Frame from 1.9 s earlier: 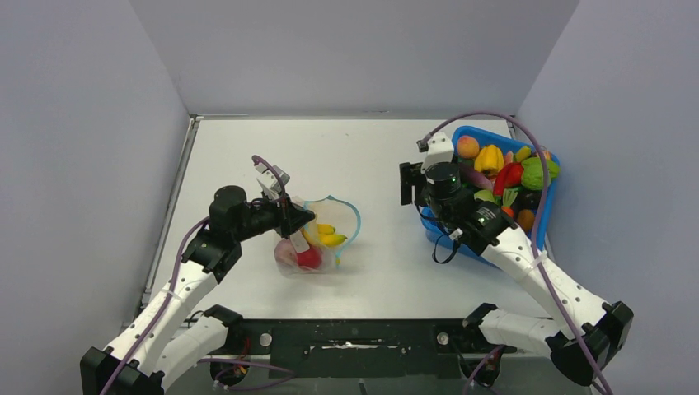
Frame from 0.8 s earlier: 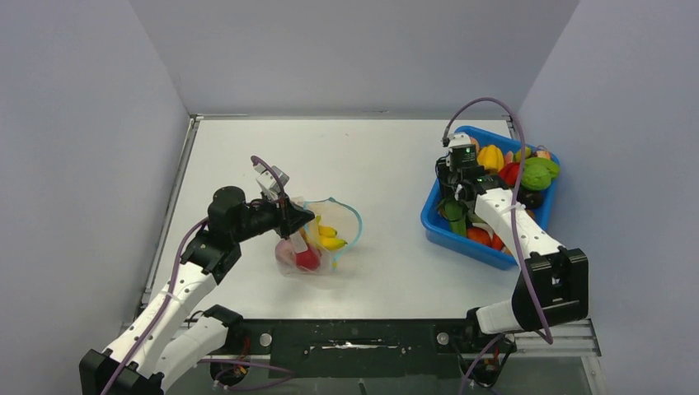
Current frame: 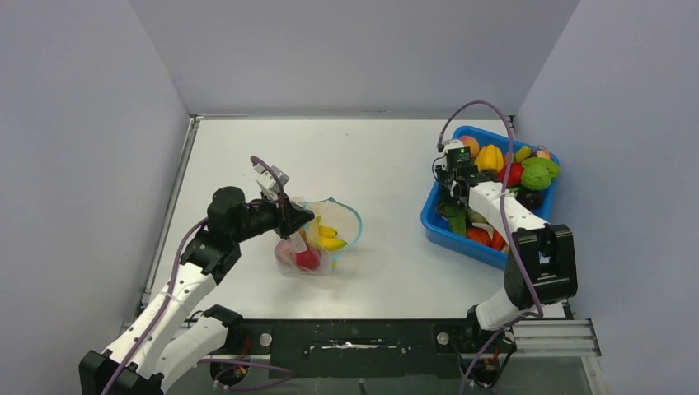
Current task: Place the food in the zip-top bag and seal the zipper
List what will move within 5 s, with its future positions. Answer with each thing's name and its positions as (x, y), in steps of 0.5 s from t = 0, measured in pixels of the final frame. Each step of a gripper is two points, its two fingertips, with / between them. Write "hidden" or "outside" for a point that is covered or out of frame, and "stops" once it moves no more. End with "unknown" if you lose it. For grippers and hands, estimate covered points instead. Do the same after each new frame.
clear zip-top bag: (318, 237) (318, 237) (318, 237) (319, 236) (318, 234) (321, 234) (327, 234) (324, 232) (322, 227) (320, 220) (319, 219)
yellow bananas: (327, 238) (327, 238) (327, 238) (329, 238) (329, 235) (331, 234) (337, 234) (335, 234) (331, 230) (327, 224) (324, 224)
red apple: (308, 259) (308, 259) (308, 258) (309, 258) (311, 256) (315, 256) (320, 257) (319, 256) (318, 253) stops
purple onion: (287, 253) (287, 253) (287, 253) (288, 252) (290, 251) (297, 251) (306, 252) (302, 253) (301, 251) stops
white garlic bulb: hidden hidden hidden (405, 190) (358, 210) (336, 216) (329, 218) (323, 219) (319, 216) (318, 211) (318, 211)
robot's left gripper: (314, 214)/(314, 214) (314, 214)/(314, 214) (314, 214)/(314, 214) (315, 210)/(315, 210) (316, 207)/(316, 207) (317, 206)/(317, 206) (316, 206)/(316, 206) (314, 204)/(314, 204) (313, 204)/(313, 204) (309, 194)/(309, 194) (303, 186)/(303, 186)
robot's right gripper: (449, 195)/(454, 194) (450, 198)/(454, 197) (450, 195)/(453, 195) (414, 198)/(417, 197) (356, 222)/(358, 221) (336, 228)/(340, 226) (334, 222)/(344, 216) (358, 213)/(371, 209) (361, 214)/(361, 214) (337, 198)/(337, 198) (346, 195)/(346, 195)

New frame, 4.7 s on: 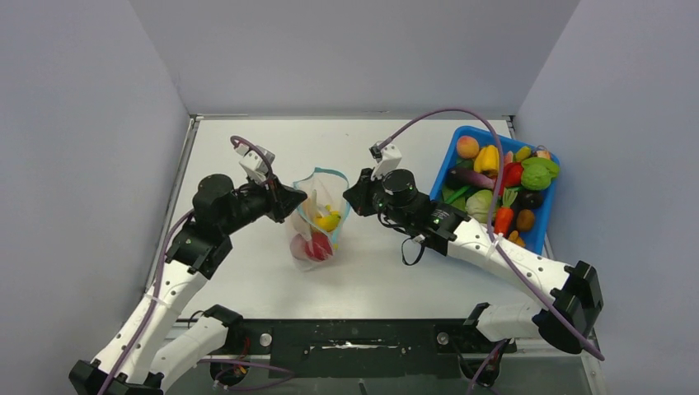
clear zip-top bag: (319, 217) (318, 221) (318, 225) (319, 228) stops
yellow bananas: (324, 222) (324, 225) (324, 229) (325, 231) stops
white garlic bulb: (318, 208) (318, 213) (319, 217) (321, 220) stops
robot's left gripper: (306, 193)/(306, 193) (305, 192)/(305, 192) (307, 202)/(307, 202) (309, 205)/(309, 205) stops
robot's right gripper: (347, 193)/(347, 193) (340, 201)/(340, 201) (345, 211)/(362, 207) (396, 190)/(416, 193) (463, 184)/(482, 198) (477, 201)/(487, 208) (487, 198)/(497, 209) (499, 202)/(512, 211) (500, 210)/(514, 217) (501, 214)/(513, 219) (496, 207)/(507, 211)

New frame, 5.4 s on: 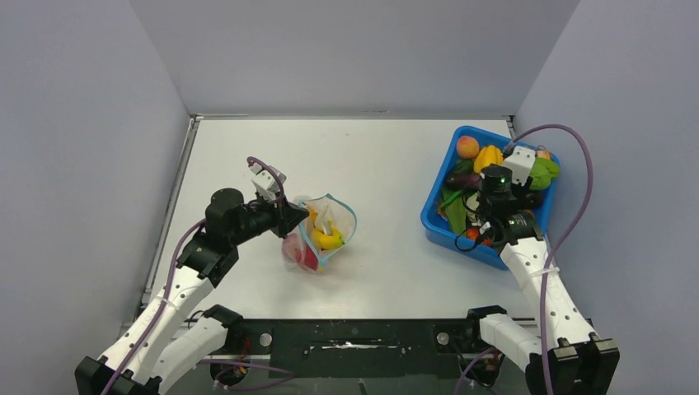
clear zip-top bag: (320, 232) (321, 235) (326, 238) (330, 239) (330, 238) (331, 238) (331, 238) (329, 237) (326, 237) (332, 237) (343, 233)
yellow bananas: (325, 236) (327, 239) (331, 243) (336, 243) (338, 241) (341, 241) (341, 242) (339, 242) (337, 242) (341, 246) (345, 247)
red apple: (309, 256) (310, 260) (313, 264) (318, 264) (321, 262) (323, 263) (323, 263) (321, 262) (317, 261) (321, 263) (326, 261)
purple onion: (294, 248) (295, 251) (300, 255) (305, 256) (306, 254) (309, 256) (310, 256) (307, 256) (303, 254) (309, 250) (317, 240)
white garlic bulb: (323, 225) (325, 228) (331, 231) (335, 232) (335, 230) (337, 230) hidden hidden hidden hidden (350, 235)
orange carrot with green top: hidden (476, 170) (427, 172) (374, 189) (342, 203) (344, 206) (340, 204) (335, 215) (330, 227) (333, 230) (340, 228)
robot's left gripper: (308, 211)/(308, 211) (311, 212)/(311, 212) (316, 216)/(316, 216) (319, 211)/(319, 211) (322, 208)/(322, 208) (324, 211)/(324, 211) (324, 210)/(324, 210) (318, 207)/(318, 207) (319, 210)/(319, 210) (323, 209)/(324, 210) (317, 208)/(323, 223)
robot's right gripper: (498, 191)/(510, 195) (467, 172)/(480, 172) (429, 170)/(439, 163) (366, 194)/(371, 183) (341, 210)/(347, 201) (343, 205)/(350, 199) (340, 202)/(349, 195) (341, 200)/(359, 189) (357, 219)/(377, 208) (366, 225)/(366, 225) (378, 224)/(378, 224)

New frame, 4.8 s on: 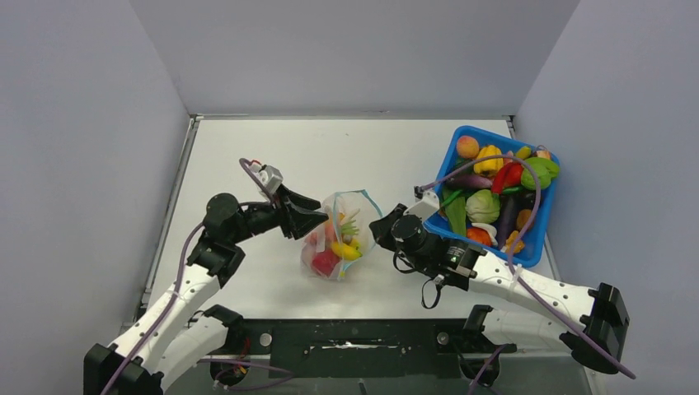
clear zip-top bag: (341, 235) (347, 231) (352, 230) (351, 231) (352, 232) (354, 234) (355, 236) (358, 238) stops
yellow bananas: (344, 248) (347, 245) (352, 244) (352, 243) (352, 245) (351, 250) (351, 254) stops
red apple: (324, 262) (329, 260) (336, 261) (336, 260) (334, 259) (333, 263) (335, 269) stops
purple onion: (315, 241) (323, 238) (329, 237) (328, 238) (328, 241) (330, 248) (331, 254) (331, 255) stops
white garlic bulb: (348, 236) (353, 234) (358, 233) (359, 234) (362, 236) (365, 241) (366, 244) hidden hidden hidden hidden
orange carrot with green top: (339, 228) (343, 227) (349, 227) (351, 226) (355, 228) (357, 231) stops
robot's left gripper: (321, 205)/(327, 214) (327, 233)/(332, 248) (350, 256)/(356, 274) (352, 260)/(361, 279) (354, 261)/(354, 261) (347, 259)/(347, 259) (347, 260)/(347, 260) (351, 265)/(351, 265) (353, 266)/(353, 266) (356, 269)/(356, 269) (344, 253)/(348, 265)
robot's right gripper: (374, 225)/(374, 225) (379, 222)/(379, 222) (382, 220)/(382, 220) (384, 219)/(384, 219) (386, 221)/(386, 221) (401, 214)/(412, 218) (384, 229)/(395, 213) (366, 255)/(366, 237) (355, 269)/(351, 256) (348, 270)/(347, 269) (348, 254)/(348, 252)

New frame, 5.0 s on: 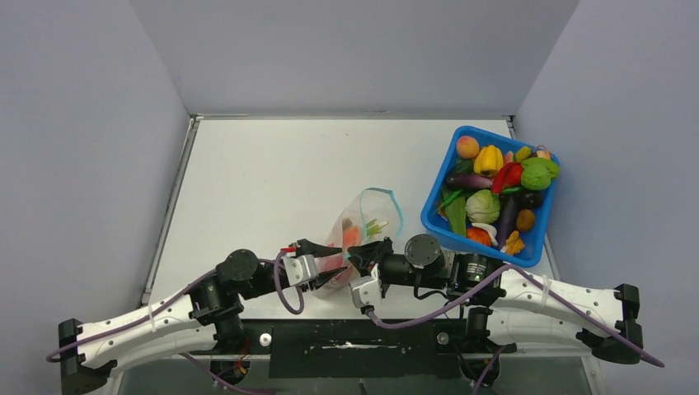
clear zip-top bag: (360, 234) (363, 234) (362, 237) (360, 240) (358, 243) (357, 245) (355, 247) (355, 247) (364, 253) (366, 261) (366, 263)
yellow bananas: (355, 255) (357, 255) (357, 259) (357, 260) (356, 262) (356, 263) (353, 266) (352, 267) (356, 267) (362, 275) (362, 276)
purple onion: (332, 260) (332, 262) (329, 267) (328, 273) (327, 278) (325, 281) (325, 285) (325, 284) (329, 280) hidden hidden
orange carrot with green top: (357, 234) (359, 235) (360, 237) (360, 238) (360, 239) (359, 239) (356, 239) (358, 240) (367, 248) (372, 256) (371, 257)
robot's left gripper: (344, 252)/(348, 265) (347, 252)/(351, 264) (345, 254)/(345, 254) (341, 254)/(341, 254) (339, 250)/(340, 254) (344, 249)/(347, 257) (349, 250)/(349, 252) (348, 251)/(348, 251) (344, 247)/(344, 247) (342, 247)/(342, 247) (343, 240)/(347, 251)
robot's right gripper: (348, 253)/(348, 252) (347, 251)/(347, 250) (346, 253)/(346, 252) (350, 251)/(350, 250) (357, 248)/(357, 246) (355, 246)/(355, 245) (352, 248)/(351, 246) (351, 249)/(351, 247) (359, 243)/(359, 242) stops

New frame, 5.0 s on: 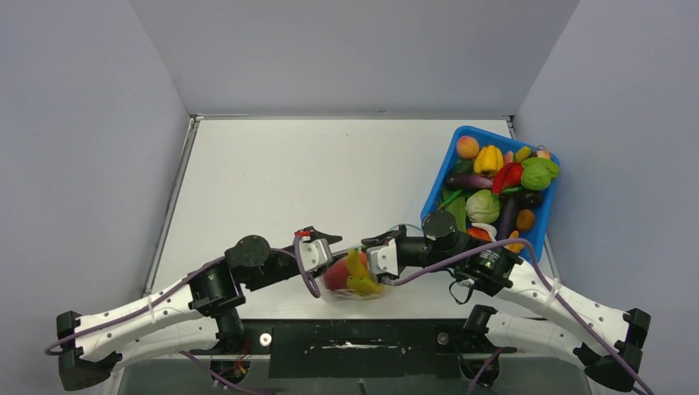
clear zip-top bag: (366, 263) (362, 263) (360, 263) (354, 262) (346, 259) (346, 261) (351, 260) (349, 244) (336, 225) (324, 214) (320, 212)
yellow bananas: (362, 276) (360, 277) (357, 276) (348, 272) (337, 266) (339, 268) (349, 267) (350, 254) (339, 233) (327, 220) (324, 219)
red apple: (337, 274) (335, 276) (332, 275) (323, 272) (313, 265) (313, 261) (320, 258) (322, 252) (315, 243) (307, 237) (303, 236)
purple onion: hidden hidden hidden hidden hidden hidden (324, 268) (331, 266) (329, 257) (324, 249) (321, 248)
white garlic bulb: hidden hidden hidden (367, 267) (357, 261) (359, 263) (366, 261) (364, 244) (346, 219) (329, 204) (324, 202)
orange carrot with green top: (371, 258) (369, 258) (367, 257) (362, 253) (352, 247) (353, 249) (360, 247) (358, 231) (340, 212) (325, 204) (321, 203)
robot's left gripper: (343, 240)/(347, 251) (345, 240)/(348, 248) (346, 245)/(346, 245) (338, 240)/(338, 240) (323, 233)/(323, 233) (315, 233)/(315, 233) (319, 235)/(319, 235) (317, 223)/(317, 223) (295, 194)/(295, 194) (284, 191)/(284, 191) (273, 193)/(283, 193)
robot's right gripper: (361, 245)/(361, 243) (358, 245)/(358, 244) (358, 245)/(357, 244) (362, 239)/(362, 237) (375, 234)/(375, 233) (406, 237)/(406, 236) (412, 241)/(412, 240) (405, 219)/(405, 218) (402, 182)/(412, 167) (407, 186)/(437, 162) (415, 183)/(448, 173)

